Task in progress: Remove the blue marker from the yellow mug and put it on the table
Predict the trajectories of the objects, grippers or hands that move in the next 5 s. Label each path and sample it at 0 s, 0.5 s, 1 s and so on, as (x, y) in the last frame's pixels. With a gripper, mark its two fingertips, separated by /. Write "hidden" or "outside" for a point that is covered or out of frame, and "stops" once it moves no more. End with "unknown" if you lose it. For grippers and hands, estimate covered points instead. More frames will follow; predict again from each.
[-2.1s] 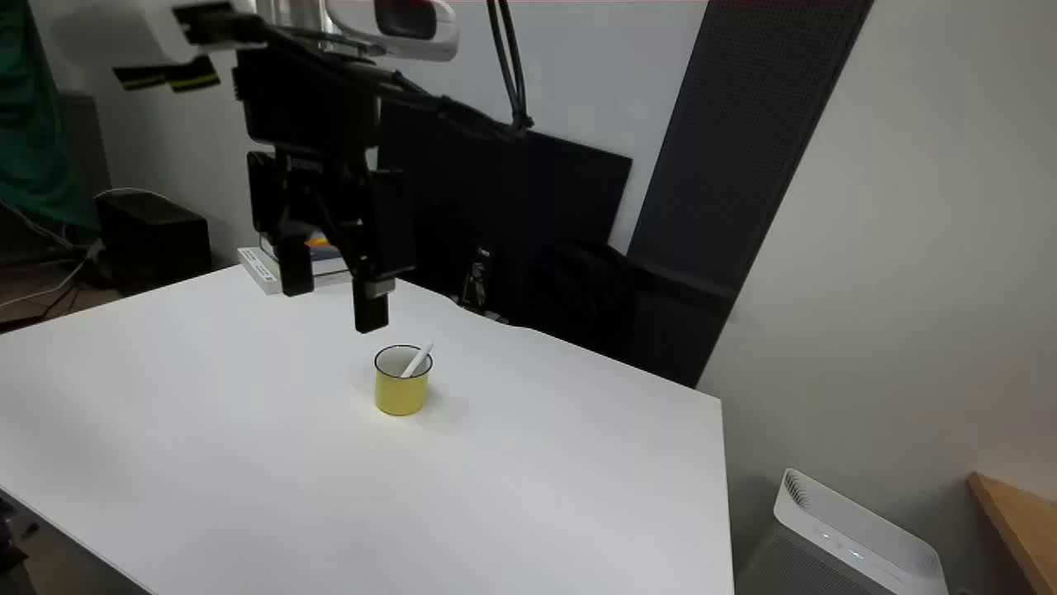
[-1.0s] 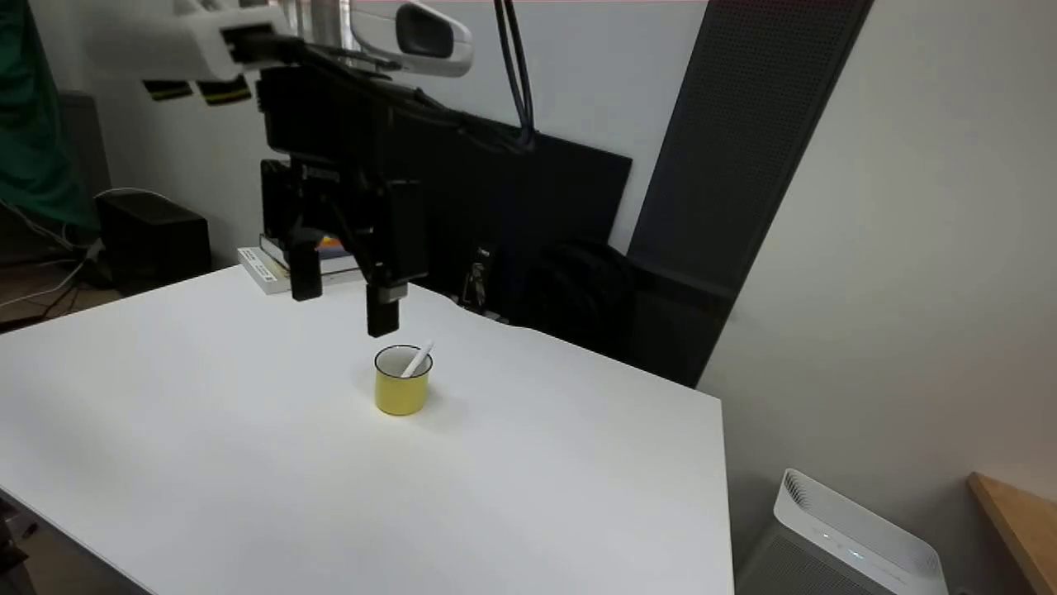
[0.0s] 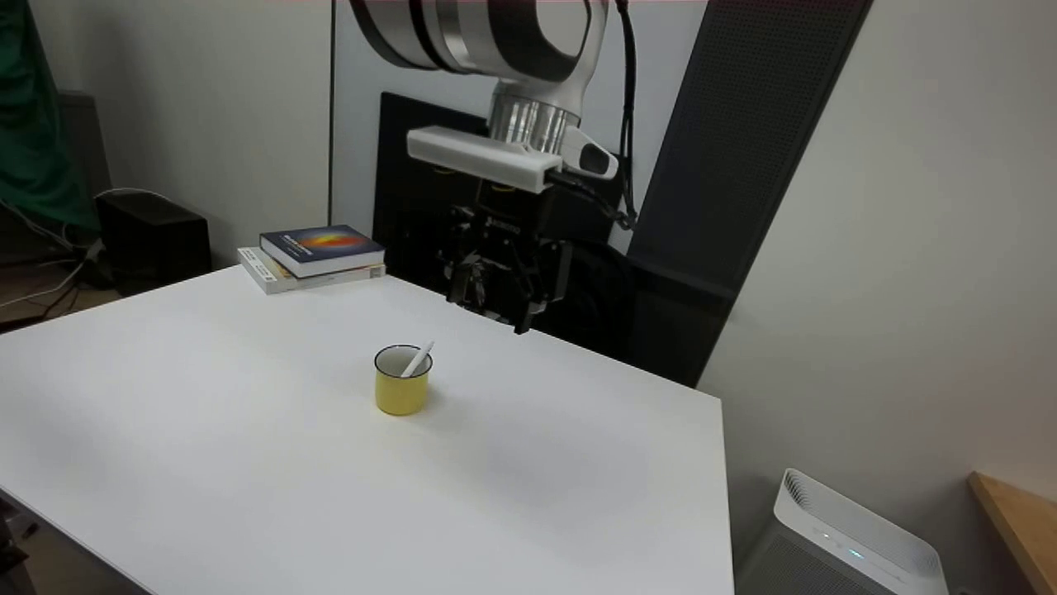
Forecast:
gripper: (520, 331)/(458, 303) (520, 313)/(464, 286) (499, 306)/(446, 281) (481, 300)/(429, 276) (480, 303)/(428, 279) (469, 339)/(419, 313) (466, 354)/(419, 329) (461, 358)/(417, 333) stops

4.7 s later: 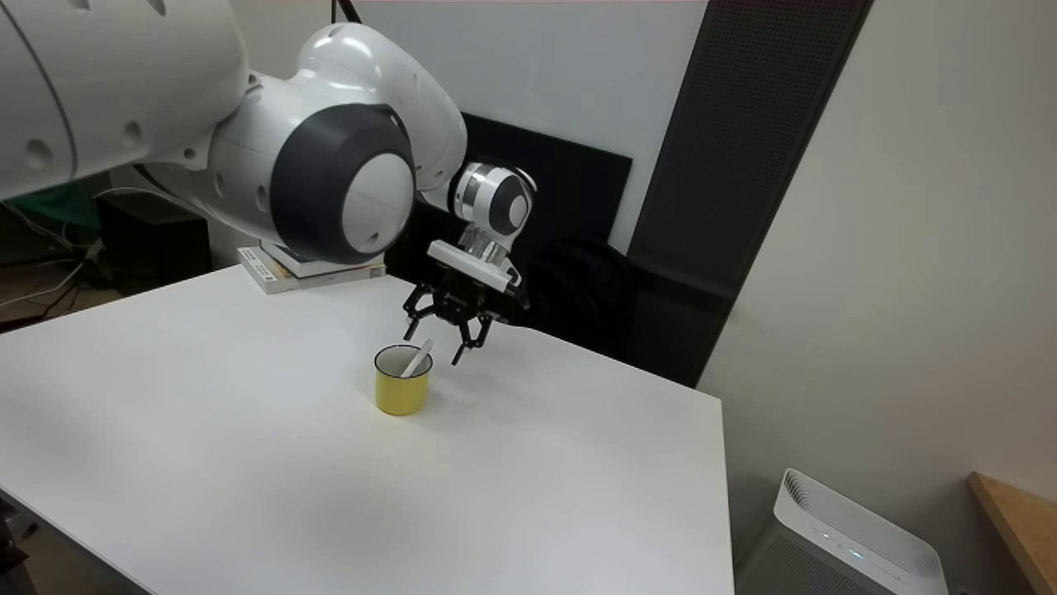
white marker with blue cap: (408, 370) (408, 370) (408, 370) (408, 370) (408, 370) (420, 359) (427, 348) (431, 338) (436, 327) (448, 305) (460, 293)
gripper: (452, 363)/(409, 341) (460, 356)/(416, 335) (459, 360)/(416, 339) (455, 362)/(413, 340) (450, 361)/(420, 344) (435, 356)/(425, 351) (433, 357)/(425, 354) (438, 329)/(430, 326) (453, 305)/(444, 302) (466, 282)/(457, 279) (476, 271)/(467, 269)

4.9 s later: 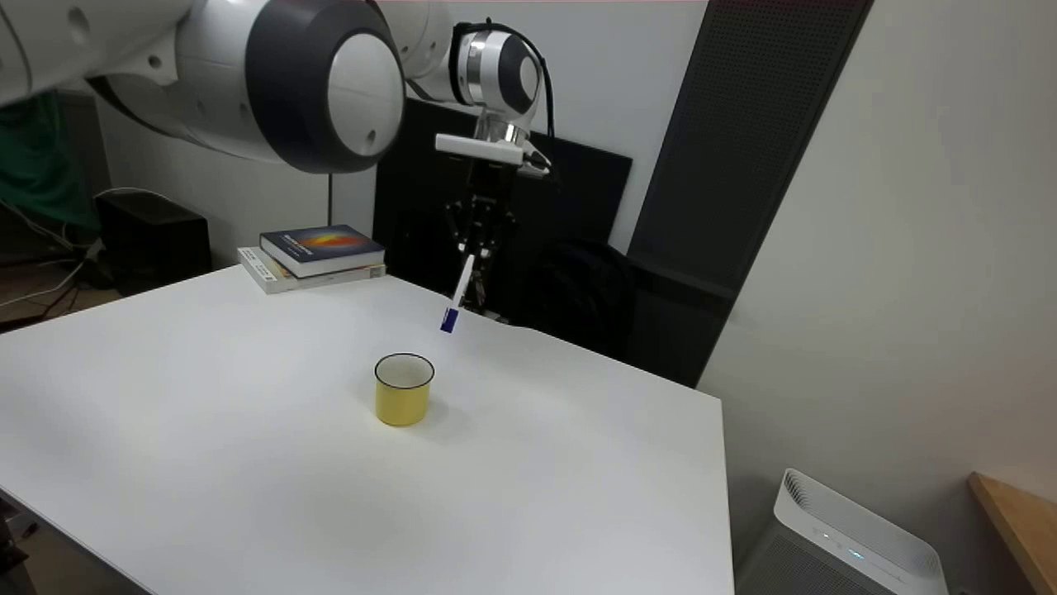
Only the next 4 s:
white marker with blue cap: (459, 293) (467, 296) (484, 300) (513, 325) (527, 367) (518, 419) (506, 460) (501, 479) (495, 497)
gripper: (476, 271)/(467, 268) (483, 273)/(474, 271) (496, 273)/(487, 271) (536, 296)/(527, 293) (548, 349)/(539, 345) (535, 409)/(526, 405) (520, 457)/(511, 451) (529, 461)/(498, 442) (549, 418)/(502, 394)

